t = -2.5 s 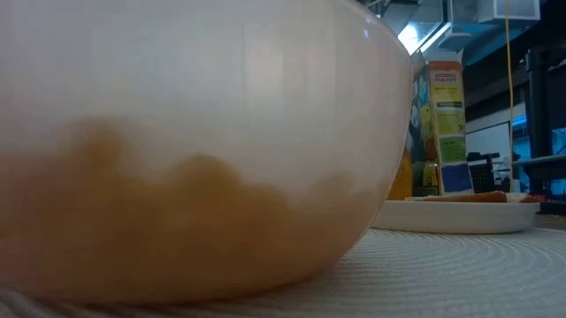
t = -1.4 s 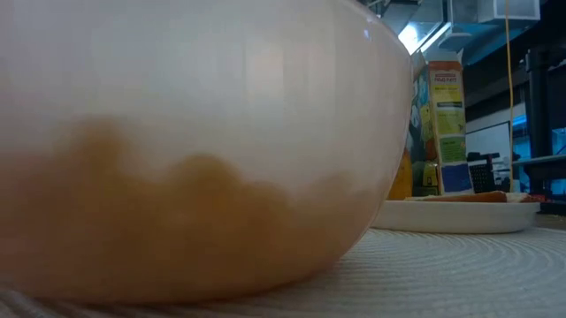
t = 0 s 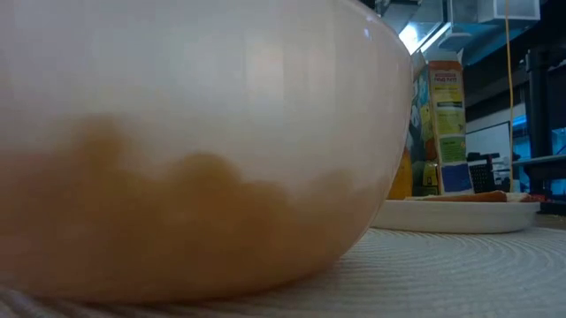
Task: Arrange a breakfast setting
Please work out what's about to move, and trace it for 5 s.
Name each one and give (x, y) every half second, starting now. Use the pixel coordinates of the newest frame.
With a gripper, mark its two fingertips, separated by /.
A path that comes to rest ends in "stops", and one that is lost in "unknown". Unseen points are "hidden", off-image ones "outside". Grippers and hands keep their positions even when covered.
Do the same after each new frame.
metal spoon with green patterned handle: hidden hidden hidden hidden hidden (467, 24) (496, 62) (502, 132) (501, 175) (497, 200) (492, 225)
black robot gripper: outside outside outside outside outside (442, 31)/(469, 43) (436, 93)/(467, 108) (420, 165)/(453, 175) (403, 203)/(435, 211) (386, 219)/(413, 226) (368, 235)/(392, 240)

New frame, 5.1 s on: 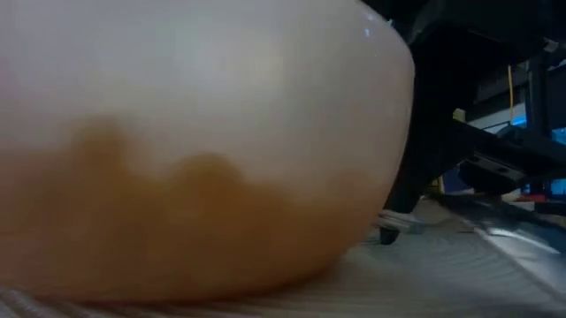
translucent pink cereal bowl: (186, 143) (209, 143) (205, 146) stops
metal spoon with green patterned handle: (491, 230) (496, 244) (496, 264) stops
black robot gripper: (364, 238)/(387, 243) (363, 240)/(399, 244) (368, 212)/(411, 217) (396, 137)/(435, 147) outside outside outside outside outside outside outside

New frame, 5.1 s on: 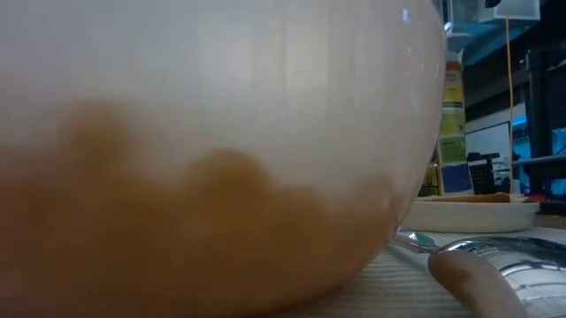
black robot gripper: outside (469, 6)/(473, 8) (457, 20)/(461, 24) (456, 26)/(459, 29) (454, 31)/(458, 35) (452, 38)/(456, 42) (450, 53)/(454, 56) (448, 67)/(452, 70) (447, 73)/(451, 76) stops

